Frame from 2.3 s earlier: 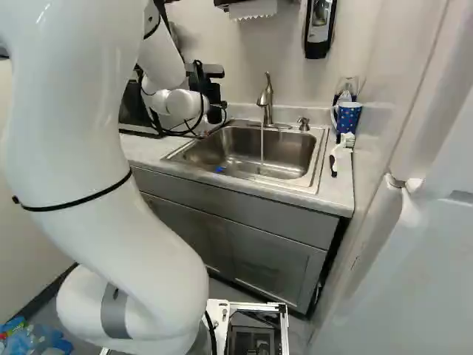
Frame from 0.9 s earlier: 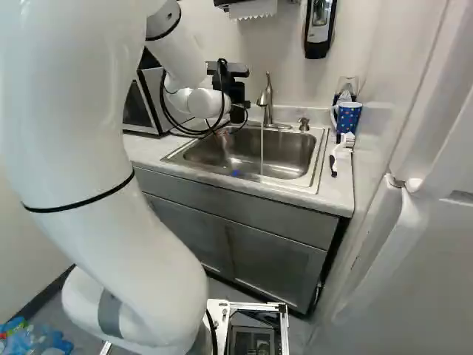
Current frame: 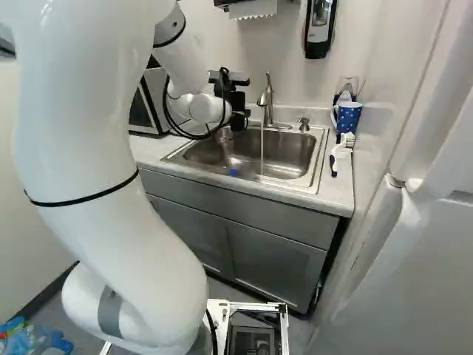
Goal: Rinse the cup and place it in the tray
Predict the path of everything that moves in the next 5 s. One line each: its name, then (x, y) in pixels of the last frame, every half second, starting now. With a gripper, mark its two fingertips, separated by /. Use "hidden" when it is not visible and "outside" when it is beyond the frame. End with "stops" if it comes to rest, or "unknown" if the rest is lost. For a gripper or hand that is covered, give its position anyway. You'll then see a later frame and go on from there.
black cup: (237, 118) (237, 124) (236, 127) (236, 134) (237, 136) (237, 136) (238, 137) (240, 139) (244, 141) (253, 142) (260, 143)
black robot gripper: (229, 112)/(247, 113) (229, 117)/(247, 118) (228, 121)/(246, 122) (228, 127)/(246, 129) (229, 129)/(246, 131) (229, 130)/(247, 131) (230, 130)/(247, 132) (232, 132)/(249, 133) (235, 134)/(253, 136) (245, 135)/(263, 137) (252, 136)/(270, 138)

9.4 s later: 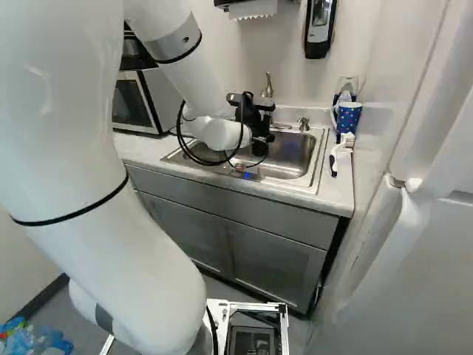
black cup: (260, 143) (260, 143) (260, 143) (260, 143) (260, 143) (260, 143) (255, 142) (245, 141) (236, 137) (228, 131) (226, 125)
black robot gripper: (253, 136)/(271, 138) (253, 136)/(271, 138) (253, 136)/(271, 138) (253, 136)/(271, 138) (253, 136)/(271, 138) (253, 136)/(271, 138) (247, 135)/(265, 137) (237, 134)/(255, 136) (228, 130)/(246, 131) (220, 124)/(237, 125) (218, 117)/(236, 119)

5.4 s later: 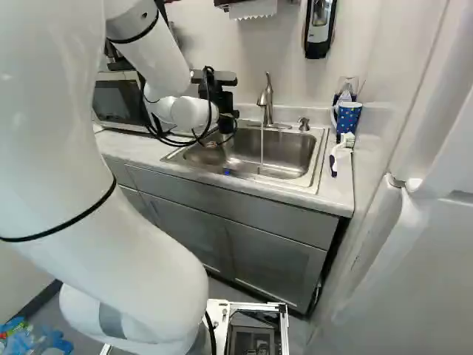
black cup: (225, 121) (225, 118) (225, 118) (224, 117) (223, 116) (222, 114) (222, 112) stops
black robot gripper: (217, 113)/(235, 115) (217, 110)/(235, 112) (217, 109)/(235, 112) (218, 107)/(234, 115) (220, 105)/(232, 118) (222, 103)/(230, 119) (225, 102)/(228, 120) (226, 102)/(227, 120) stops

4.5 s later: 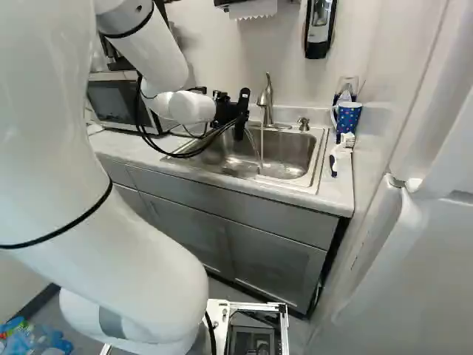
black robot gripper: (230, 103)/(224, 120) (230, 103)/(224, 120) (230, 103)/(224, 120) (230, 103)/(224, 120) (230, 103)/(223, 120) (228, 103)/(225, 120) (226, 102)/(227, 120) (223, 103)/(230, 119) (220, 104)/(232, 118) (219, 106)/(234, 116) (218, 109)/(235, 114)

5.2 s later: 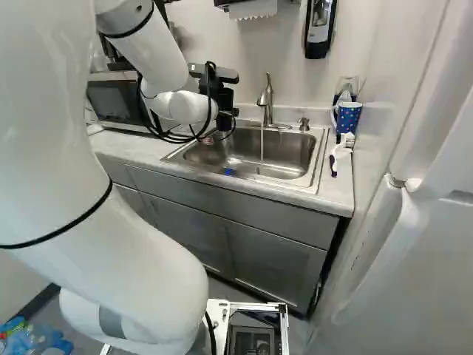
black cup: (225, 118) (225, 118) (223, 115) (215, 106) (205, 102) (198, 101) (192, 101) (189, 104) (187, 110) (187, 117) (188, 120)
black robot gripper: (217, 109)/(235, 112) (217, 110)/(235, 111) (216, 107)/(234, 109) (207, 97)/(224, 99) (197, 94)/(215, 95) (190, 93)/(208, 95) (184, 94)/(202, 95) (180, 97)/(198, 99) (179, 104)/(197, 105) (179, 110)/(197, 112) (177, 112)/(201, 113)

